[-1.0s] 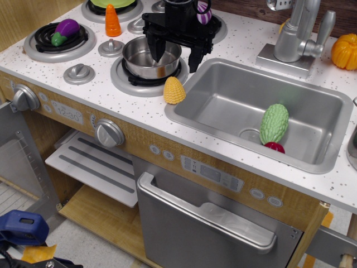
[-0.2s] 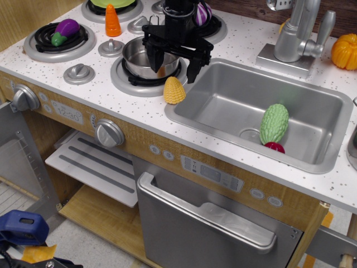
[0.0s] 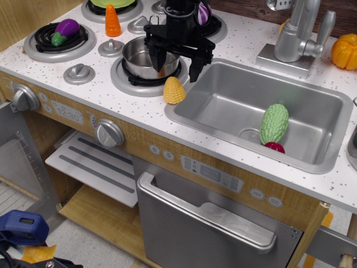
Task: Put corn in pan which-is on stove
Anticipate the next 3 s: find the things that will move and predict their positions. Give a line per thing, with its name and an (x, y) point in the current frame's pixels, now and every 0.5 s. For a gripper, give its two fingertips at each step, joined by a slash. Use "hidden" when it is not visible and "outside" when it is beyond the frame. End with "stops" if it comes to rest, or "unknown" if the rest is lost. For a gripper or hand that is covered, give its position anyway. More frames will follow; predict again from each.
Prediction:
yellow toy corn: (174, 91) (174, 91) (174, 91) (174, 91) (176, 92) (178, 85) (183, 75)
black robot gripper: (158, 71)/(192, 82) (160, 78)/(195, 88) (162, 84)/(196, 92) (162, 90)/(195, 97) (161, 99)/(194, 104) (164, 93)/(190, 98) (168, 83)/(195, 89)

